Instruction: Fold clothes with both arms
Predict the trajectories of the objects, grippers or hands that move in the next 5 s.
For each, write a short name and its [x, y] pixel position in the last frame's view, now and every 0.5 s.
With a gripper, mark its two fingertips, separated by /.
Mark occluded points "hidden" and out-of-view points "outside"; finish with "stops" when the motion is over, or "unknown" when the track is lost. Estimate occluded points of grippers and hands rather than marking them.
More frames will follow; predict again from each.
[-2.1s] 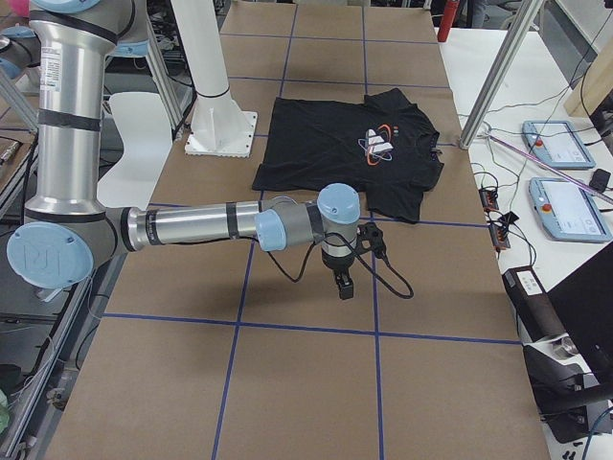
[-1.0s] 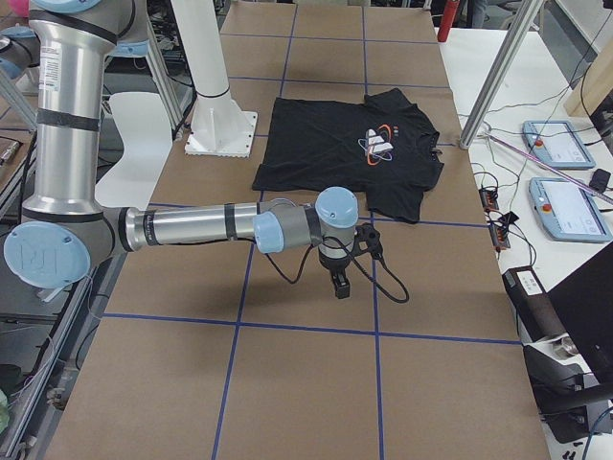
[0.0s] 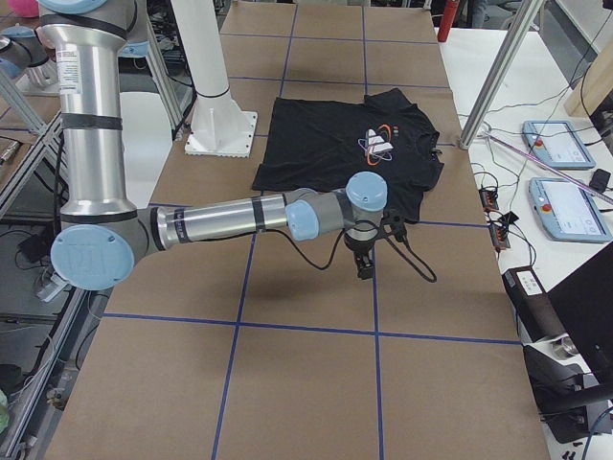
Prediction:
robot's right gripper: [349, 247]/[360, 275] [396, 225]/[406, 251] [406, 215]/[415, 237] [415, 211]/[423, 230] [420, 212]/[425, 229] [416, 215]/[420, 230] [417, 221]/[418, 224] [418, 205]/[418, 205] [405, 176]/[405, 176] [396, 151]/[396, 151] [396, 152]/[396, 152]

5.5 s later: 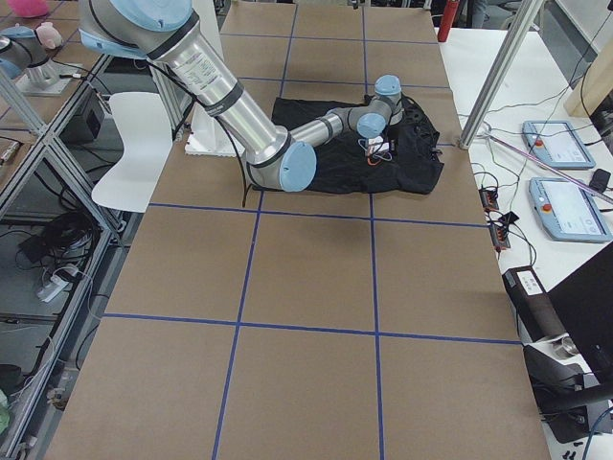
robot's left gripper: [361, 4]/[355, 10] [384, 37]/[378, 43] [394, 68]/[389, 75] [395, 79]/[393, 84] [395, 87]/[393, 90] [397, 87]/[395, 91] [396, 88]/[396, 91] [397, 89]/[397, 90] [401, 84]/[401, 84] [395, 98]/[395, 98] [397, 109]/[397, 109]
robot's right gripper: [394, 151]/[394, 155] [382, 132]/[381, 150] [359, 138]/[357, 158] [352, 142]/[351, 163] [351, 144]/[350, 165] [351, 146]/[350, 167] [351, 150]/[349, 170] [351, 152]/[349, 172] [349, 152]/[348, 173] [347, 155]/[346, 175] [348, 157]/[347, 178]

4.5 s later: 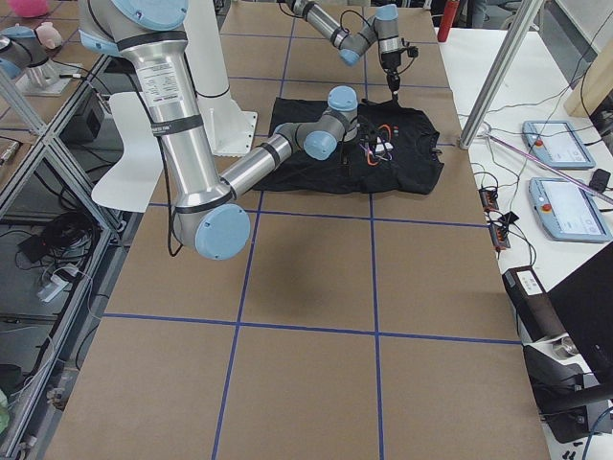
robot's left gripper: [395, 100]/[395, 100] [398, 109]/[398, 109] [396, 105]/[399, 107] [379, 91]/[383, 91] [371, 84]/[373, 83] [369, 86]/[372, 86] stops
robot's right gripper: [347, 155]/[346, 175] [348, 157]/[347, 178] [347, 155]/[344, 176] [323, 146]/[312, 163] [291, 155]/[277, 170] [272, 170]/[258, 183] [259, 179]/[245, 190] stops

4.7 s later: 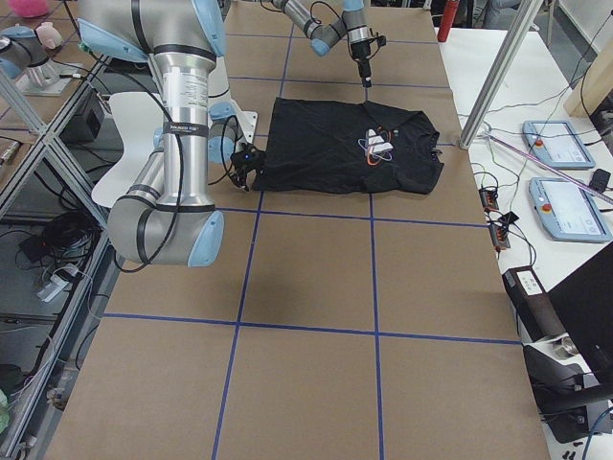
robot's left gripper: [365, 87]/[368, 88] [366, 87]/[368, 88] [365, 87]/[368, 88] [365, 87]/[368, 88] [351, 75]/[354, 75] [313, 80]/[320, 79] [286, 92]/[292, 96] [281, 93]/[287, 99] [277, 95]/[282, 101] stops
robot's right gripper: [260, 180]/[248, 191] [260, 182]/[248, 192] [255, 187]/[254, 188] [256, 184]/[256, 184] [255, 179]/[254, 180] stops

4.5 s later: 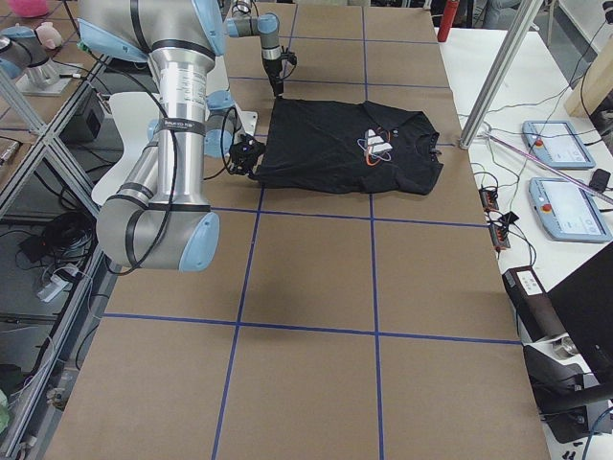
black printed t-shirt: [347, 147] [344, 145] [341, 142] [340, 141] [345, 140] [350, 140] [356, 140] [363, 142] [370, 143] stops
robot's left gripper: [276, 97]/[280, 102] [278, 100]/[278, 100] [277, 89]/[277, 89] [270, 76]/[270, 76] [266, 66]/[267, 66] [296, 64]/[296, 64] [335, 59]/[335, 59] [353, 60]/[353, 60] [379, 71]/[379, 71] [394, 81]/[394, 81] [401, 78]/[406, 80]
robot's right gripper: [251, 178]/[251, 178] [252, 177]/[251, 178] [252, 176]/[251, 176] [247, 167]/[246, 168] [243, 158]/[242, 158] [273, 150]/[273, 151] [320, 145]/[320, 145] [353, 156]/[353, 156] [380, 161]/[380, 161] [393, 175]/[393, 175] [409, 168]/[399, 177]

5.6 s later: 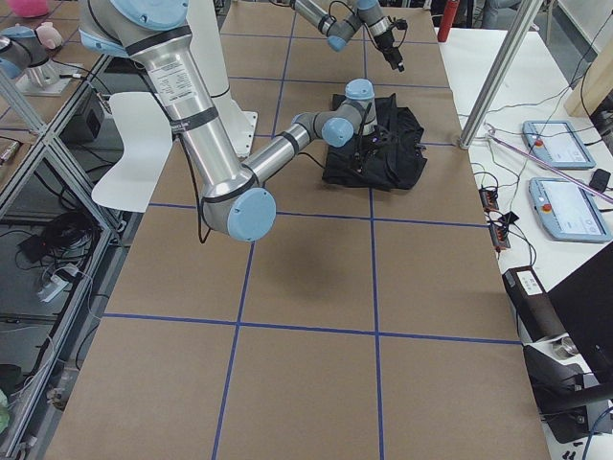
robot's right gripper: [379, 160]/[362, 175] [348, 167]/[330, 181] [331, 168]/[315, 181] [324, 169]/[312, 180] [317, 174]/[317, 175] [319, 173]/[319, 173] [325, 171]/[323, 172] [332, 165]/[318, 178] [332, 167]/[320, 179] [333, 168]/[323, 178] [334, 169]/[327, 176]

